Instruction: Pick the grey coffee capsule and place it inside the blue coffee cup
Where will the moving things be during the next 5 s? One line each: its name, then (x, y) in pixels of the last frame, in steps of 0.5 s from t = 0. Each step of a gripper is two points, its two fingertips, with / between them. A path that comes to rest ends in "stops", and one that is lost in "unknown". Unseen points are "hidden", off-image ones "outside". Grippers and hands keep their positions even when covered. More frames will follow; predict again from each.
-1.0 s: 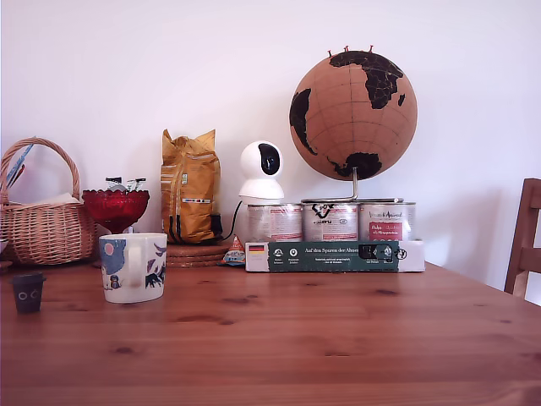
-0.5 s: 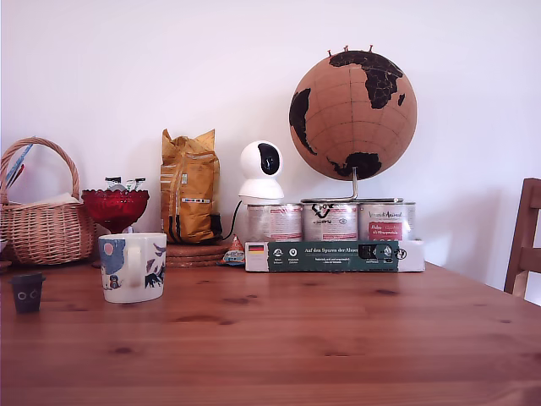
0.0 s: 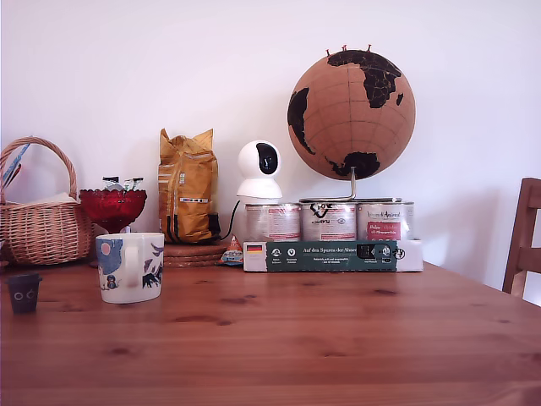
grey coffee capsule: (26, 293) (26, 293) (26, 293) (27, 294) (28, 294) (69, 214) (125, 213) (123, 218) hidden hidden hidden
gripper: outside outside outside (6, 279)/(51, 276) (25, 299)/(50, 297) (65, 220)/(80, 215) (142, 222)/(156, 219) (128, 227)/(146, 225) (138, 212)/(154, 209) (95, 133)/(96, 133) (14, 63)/(14, 63)

